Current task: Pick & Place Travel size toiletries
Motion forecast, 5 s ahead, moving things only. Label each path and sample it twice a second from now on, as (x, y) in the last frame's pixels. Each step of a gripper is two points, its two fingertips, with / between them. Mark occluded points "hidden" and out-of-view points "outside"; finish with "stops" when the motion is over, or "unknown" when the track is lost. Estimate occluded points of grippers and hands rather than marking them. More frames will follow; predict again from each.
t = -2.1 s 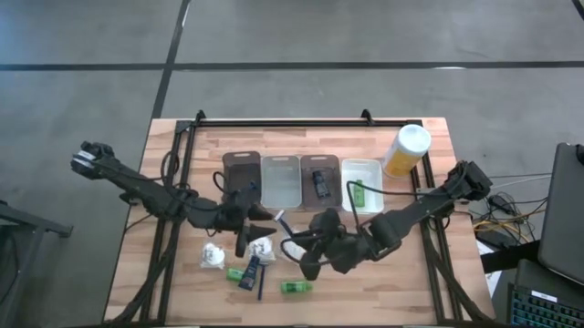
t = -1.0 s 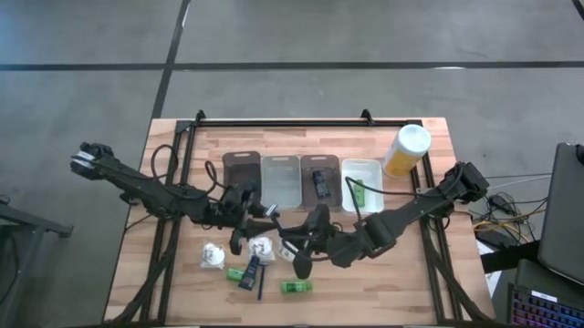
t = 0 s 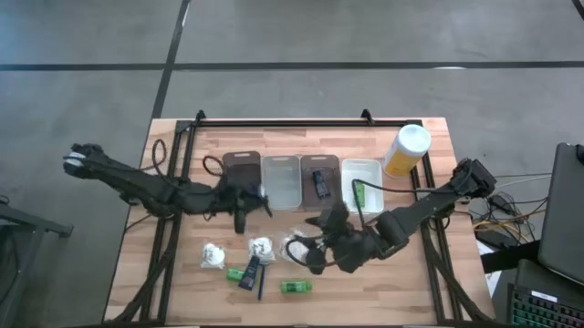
dark razor with white strip: (266, 201) (251, 182) stops
robot's left gripper: (266, 195)/(267, 197) (246, 166)/(247, 166) (247, 177)/(250, 178) (244, 173)/(251, 176) (240, 217)/(245, 224) (239, 256)/(244, 265) (265, 275)/(272, 283) (257, 275)/(265, 283) (260, 274)/(269, 281) (252, 268)/(259, 274) (251, 261)/(252, 262)
robot's right gripper: (296, 236)/(305, 221) (312, 218)/(325, 207) (317, 214)/(330, 206) (318, 216)/(332, 206) (321, 212)/(335, 204) (328, 225)/(340, 217) (334, 243)/(346, 230) stops

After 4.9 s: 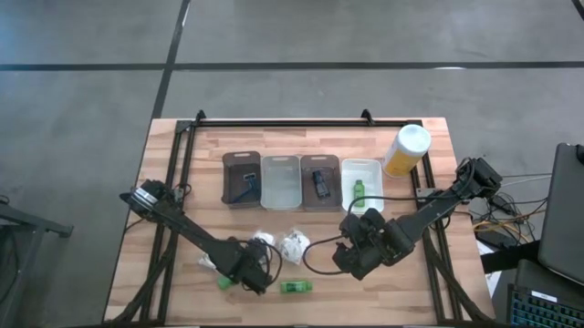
dark blue razor: hidden hidden (265, 271) hidden hidden hidden hidden hidden hidden (236, 181) (237, 183)
robot's left gripper: (251, 262)/(252, 263) (254, 261)/(254, 261) (253, 231)/(253, 231) (264, 267)/(264, 280) (268, 265)/(266, 278) (267, 273)/(266, 275) (266, 275)/(266, 276) (264, 273)/(264, 275) (253, 218)/(254, 218) (244, 176)/(245, 176) (239, 179)/(242, 179)
robot's right gripper: (337, 243)/(348, 228) (338, 241)/(347, 228) (339, 229)/(348, 217) (338, 222)/(349, 209) (339, 222)/(351, 210) (340, 221)/(350, 210) (341, 222)/(351, 211) (340, 223)/(351, 211) (339, 218)/(350, 209) stops

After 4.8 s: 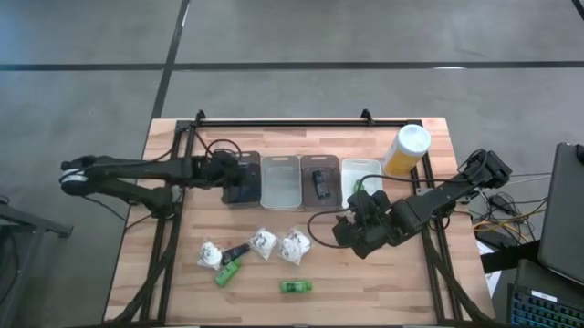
dark blue tube: (235, 253) (235, 253) (235, 253) (235, 253) (235, 253) (235, 253) hidden hidden hidden hidden (263, 194)
robot's left gripper: (242, 177)/(243, 177) (236, 180)/(243, 180) (257, 198)/(261, 204) (239, 245)/(242, 253) (231, 247)/(235, 257) (236, 238)/(240, 255) (241, 241)/(246, 258) (244, 242)/(247, 255) (246, 246)/(247, 253) (255, 229)/(257, 237) (266, 182)/(268, 189)
robot's right gripper: (337, 216)/(351, 206) (337, 216)/(351, 205) (339, 222)/(351, 210) (333, 233)/(345, 220) (332, 235)/(345, 220) (329, 228)/(344, 214) (329, 227)/(344, 212) (329, 228)/(344, 213) (327, 233)/(342, 219) (315, 237)/(329, 223) (304, 216)/(318, 204)

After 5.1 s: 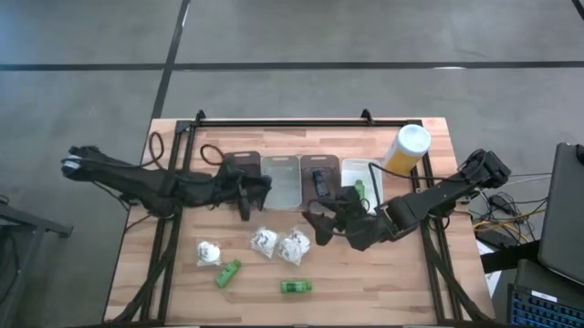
dark blue tube: (263, 194) (288, 183) (307, 184) (318, 185) (318, 187) (320, 189) (323, 191) (326, 193) hidden hidden hidden
robot's left gripper: (268, 177)/(271, 183) (292, 165)/(296, 171) (313, 170)/(315, 177) (312, 169)/(314, 176) (312, 172)/(315, 179) (312, 177)/(314, 184) (307, 182)/(310, 192) (280, 182)/(283, 193) (249, 189)/(252, 199) (221, 212)/(224, 221) (207, 234)/(206, 243)
robot's right gripper: (303, 214)/(318, 202) (297, 206)/(314, 194) (295, 199)/(313, 189) (298, 196)/(317, 185) (301, 195)/(314, 187) (306, 193)/(310, 190) (308, 191)/(308, 191) (323, 195)/(323, 195) (324, 186)/(324, 186) (329, 191)/(330, 191) (314, 189)/(325, 185)

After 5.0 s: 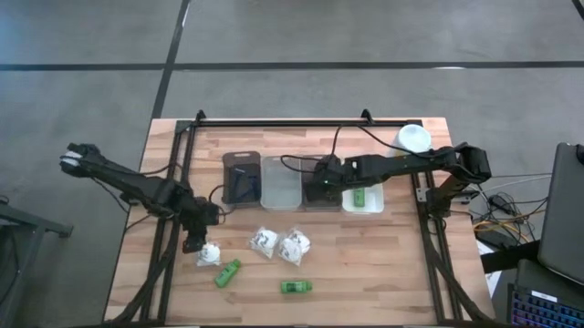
small green bottle: (227, 273) (227, 273) (227, 273) (227, 273) (227, 273) (227, 274) (227, 274) (240, 263) (255, 248) (267, 229) (279, 226)
robot's left gripper: (206, 234)/(206, 244) (217, 237)/(219, 247) (219, 255)/(219, 267) (230, 261)/(235, 271) (228, 264)/(237, 281) (228, 263)/(233, 282) (229, 261)/(233, 278) (238, 260)/(240, 270) (258, 242)/(261, 251) (274, 220)/(272, 230) (286, 219)/(283, 228)
robot's right gripper: (312, 188)/(324, 184) (309, 209)/(324, 203) (312, 234)/(329, 227) (316, 244)/(331, 233) (317, 245)/(332, 232) (317, 249)/(331, 233) (319, 260)/(331, 242) (319, 266)/(330, 248) (308, 266)/(319, 247) (291, 252)/(297, 229) (286, 245)/(292, 222)

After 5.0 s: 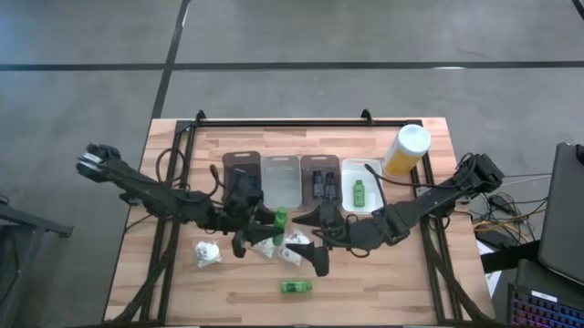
small green bottle: (279, 226) (291, 226) (298, 229) (298, 229) (302, 226) (322, 208) (342, 190) (348, 192) stops
robot's left gripper: (286, 219)/(283, 228) (298, 220)/(295, 229) (304, 223)/(302, 233) (304, 224)/(302, 234) (303, 224)/(301, 237) (261, 208)/(265, 225) (240, 207)/(246, 223) (236, 227)/(238, 244) (244, 247)/(241, 264) (268, 277)/(264, 297) (281, 285)/(280, 306)
robot's right gripper: (286, 245)/(292, 222) (286, 246)/(292, 222) (285, 244)/(291, 221) (287, 241)/(291, 228) (290, 239)/(293, 231) (307, 229)/(312, 223) (350, 195)/(359, 193) (347, 195)/(357, 194) (337, 199)/(352, 197) (336, 240)/(349, 228) (347, 263)/(359, 246)

